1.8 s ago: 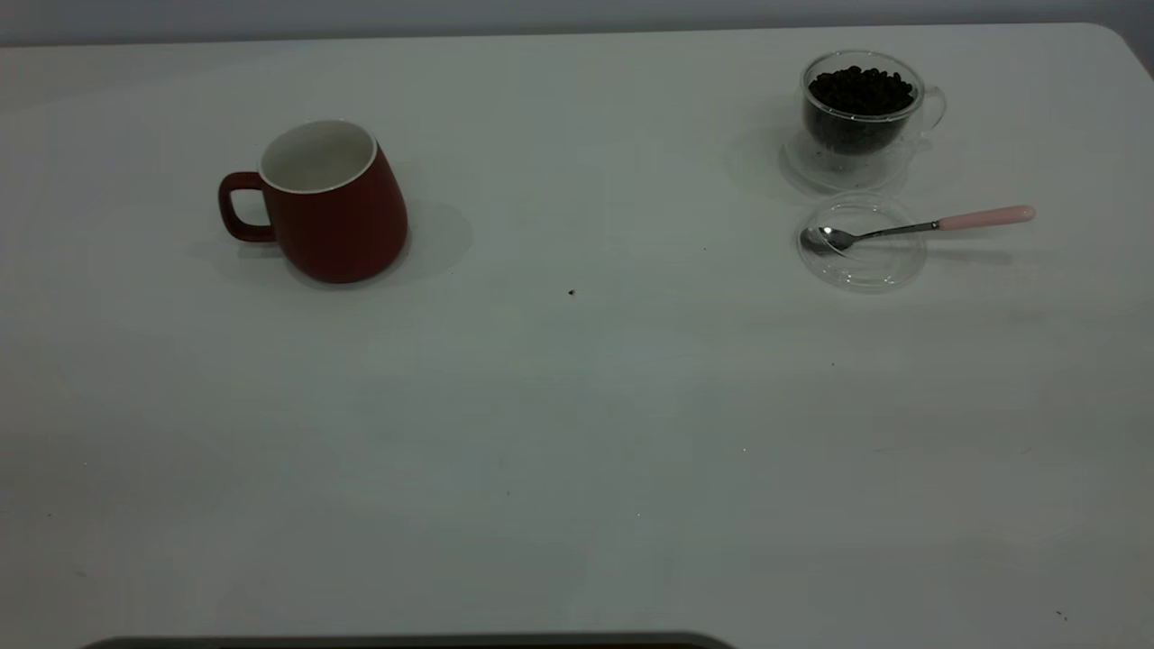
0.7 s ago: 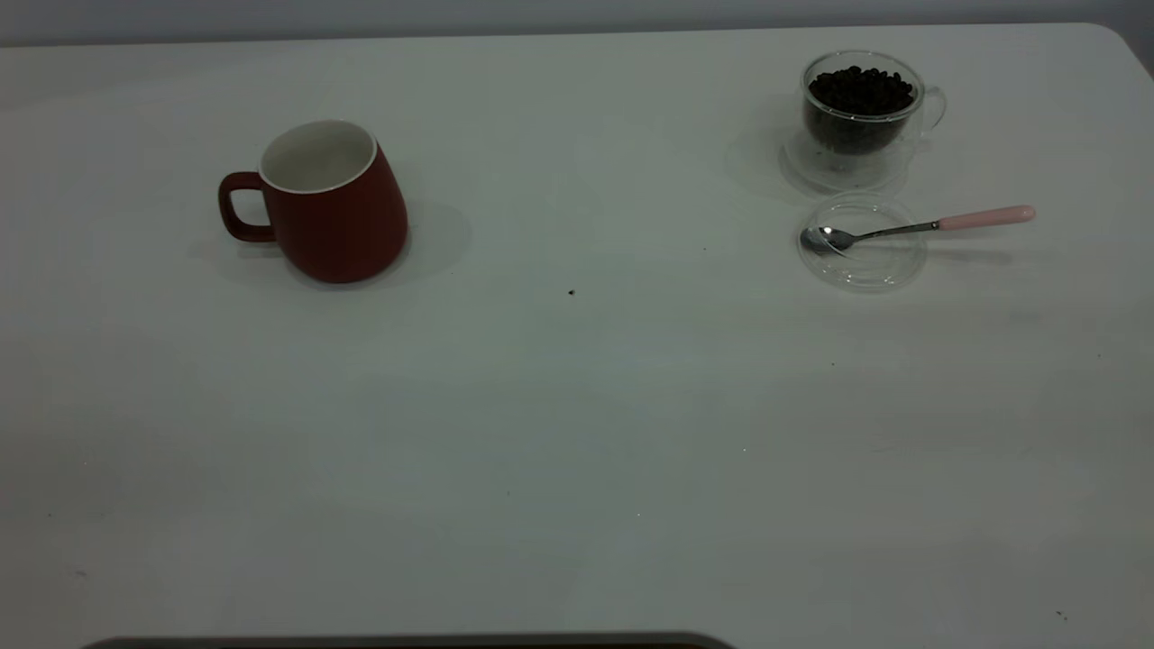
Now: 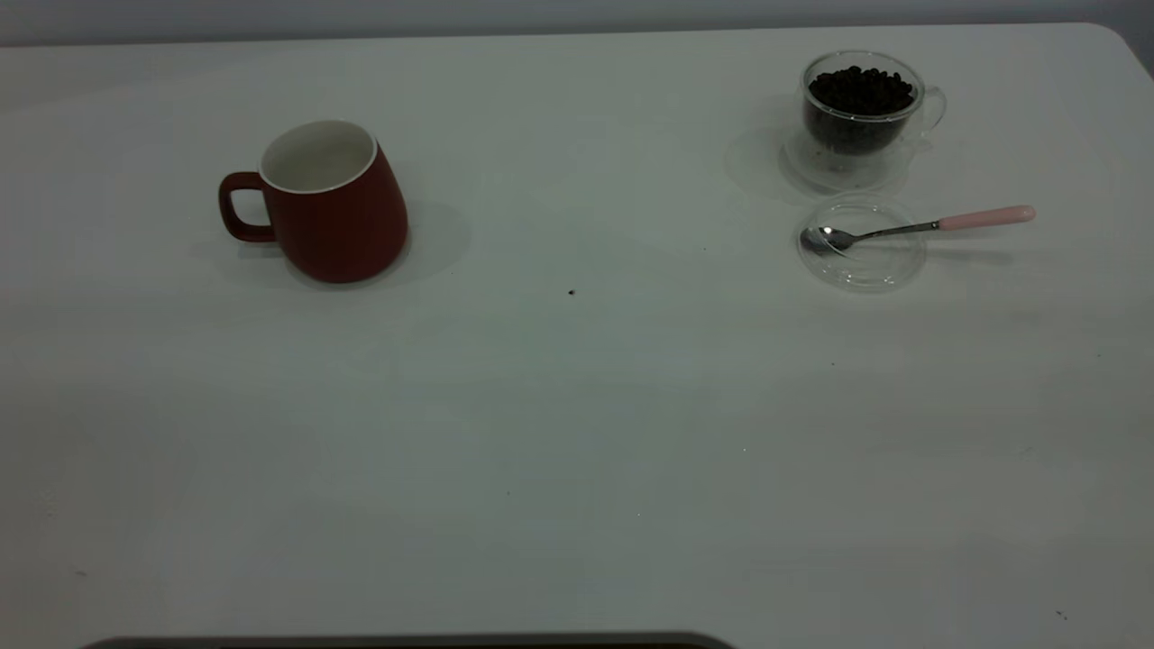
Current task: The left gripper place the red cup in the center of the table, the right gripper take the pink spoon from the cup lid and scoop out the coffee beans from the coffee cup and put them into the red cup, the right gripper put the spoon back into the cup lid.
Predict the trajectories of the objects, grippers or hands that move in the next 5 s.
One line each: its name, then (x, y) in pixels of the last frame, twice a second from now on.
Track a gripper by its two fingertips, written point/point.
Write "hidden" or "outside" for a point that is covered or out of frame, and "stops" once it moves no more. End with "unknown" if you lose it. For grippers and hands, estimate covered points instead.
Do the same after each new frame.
red cup: (325, 202) (325, 202) (325, 202) (325, 202) (325, 202) (378, 202) (461, 200) (508, 195) (519, 193) stops
robot's left gripper: outside outside outside (78, 95)/(121, 128) (210, 135)/(214, 184) (295, 150)/(287, 206) (403, 161)/(399, 217) (461, 151)/(462, 207) outside outside outside

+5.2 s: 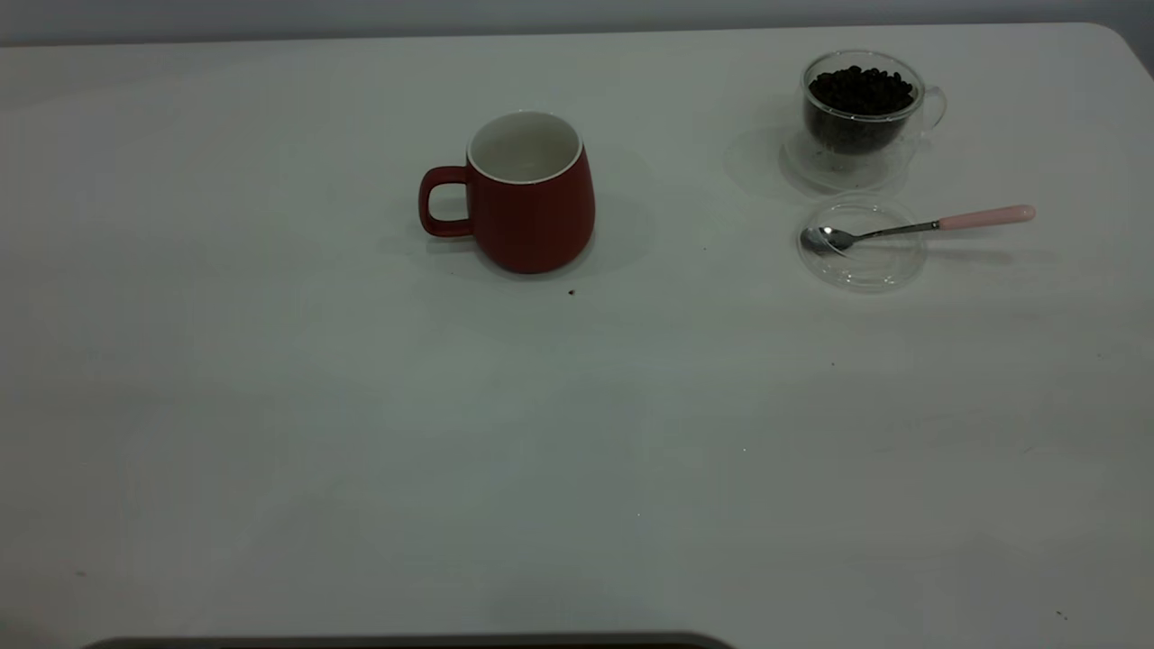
robot's right gripper: outside outside outside outside outside outside (1110, 16)/outside (1032, 85)/(1095, 118) (1048, 161)/(1083, 203) (1005, 185)/(1028, 231) (943, 202)/(964, 248)

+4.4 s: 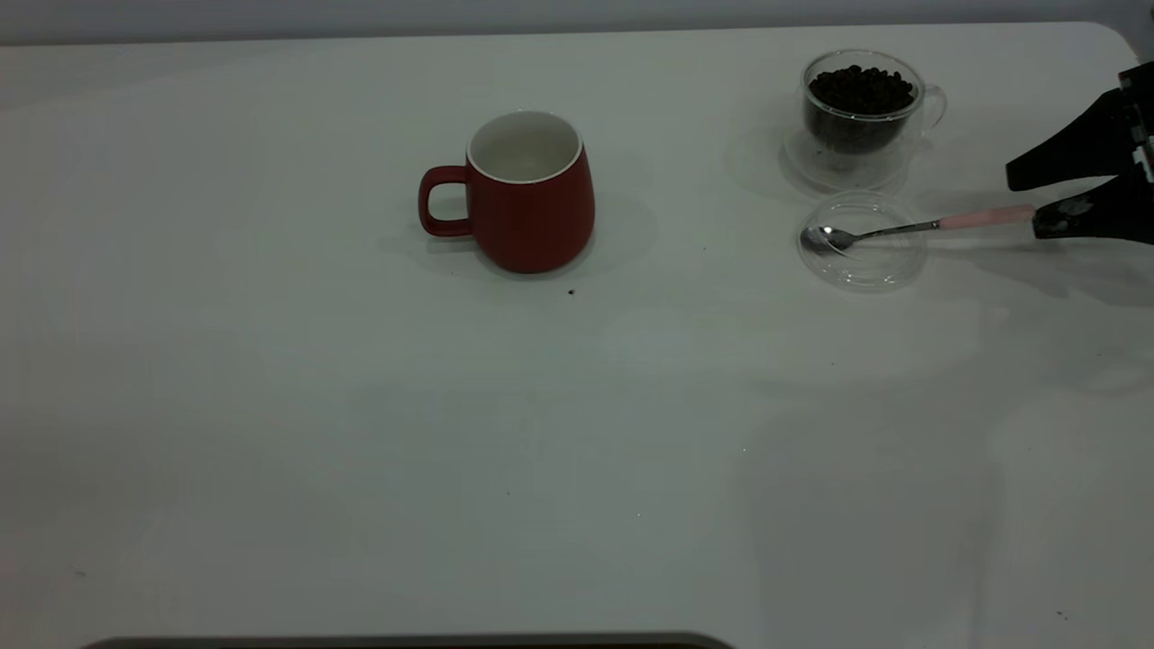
pink-handled spoon: (916, 227) (925, 221) (935, 215) (944, 209) (956, 79) (946, 38) (937, 72) (939, 69) (942, 61) (945, 59) (962, 57)
robot's right gripper: (1013, 184)/(1038, 229) (959, 196)/(981, 242) (944, 204)/(961, 240) (978, 208)/(980, 216) (1032, 75)/(1035, 83) outside/(997, 4) (974, 59)/(978, 66) (961, 78)/(964, 86) (978, 68)/(981, 77) (990, 51)/(992, 61) (1008, 57)/(1010, 68)

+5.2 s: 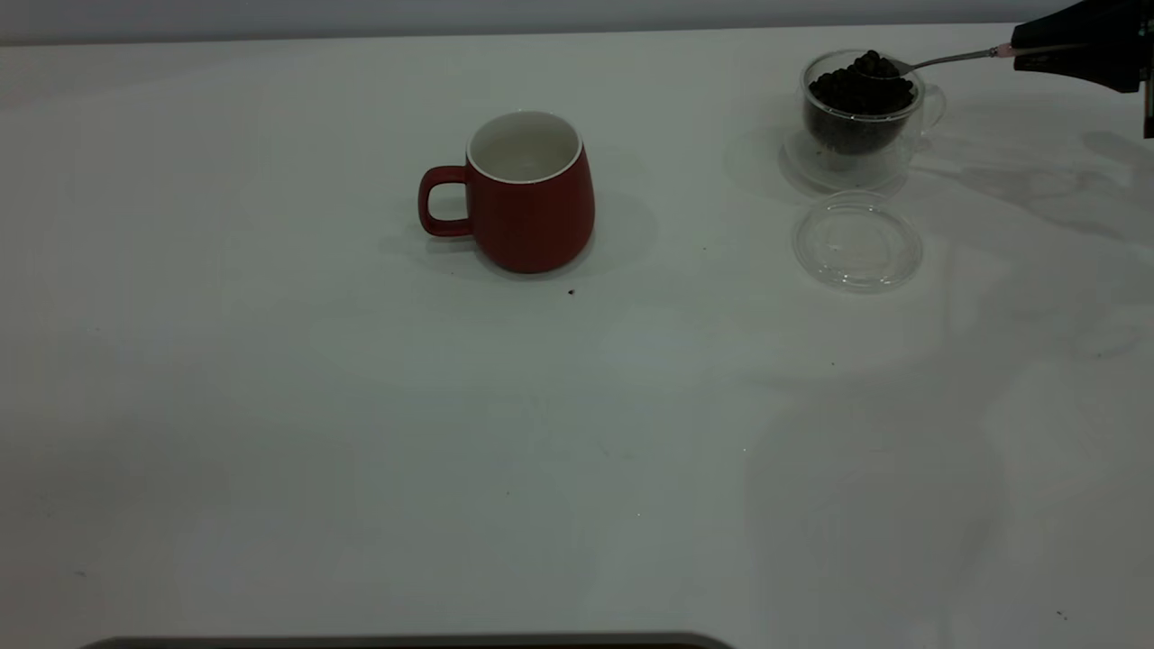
pink-handled spoon: (970, 56) (890, 33) (811, 9) (748, 12) (695, 33) (643, 54) (619, 45) (778, 57) (933, 133) (920, 206) (907, 211)
robot's right gripper: (1018, 50)/(1019, 61) (999, 36)/(1000, 47) outside outside (672, 5)/(676, 16) (650, 51)/(656, 58) outside outside (989, 132)/(992, 138) (968, 182)/(972, 188) (946, 190)/(952, 202)

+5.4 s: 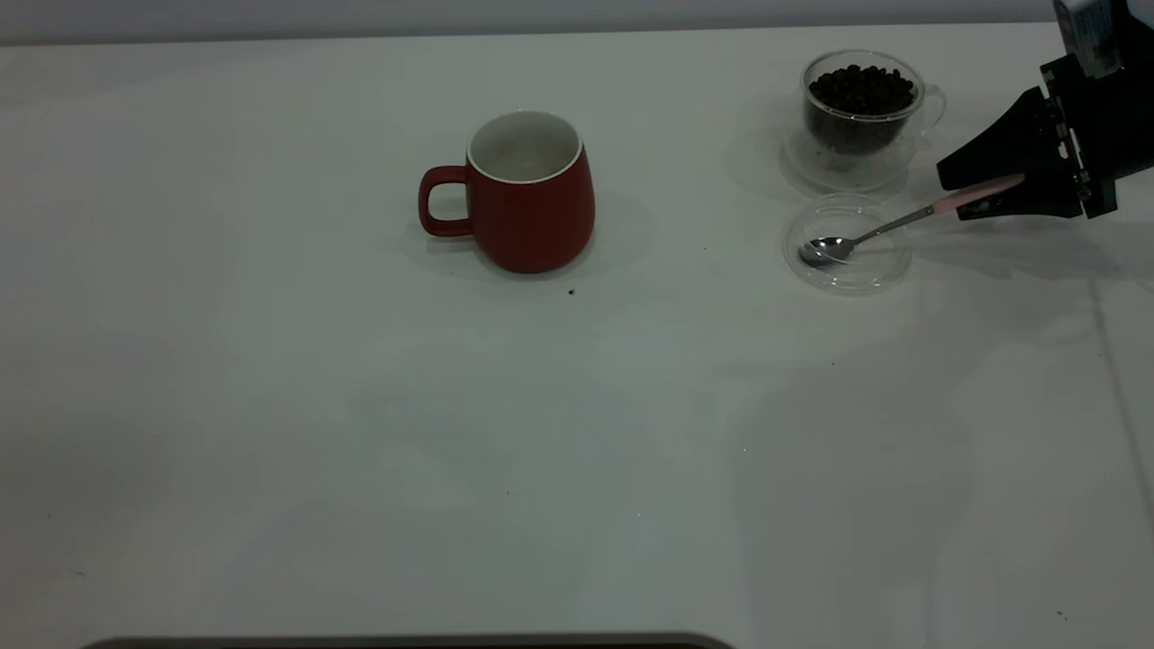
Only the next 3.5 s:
robot's right gripper: (942, 182)/(957, 210) (942, 181)/(966, 214) (948, 148)/(980, 178) outside outside outside outside outside

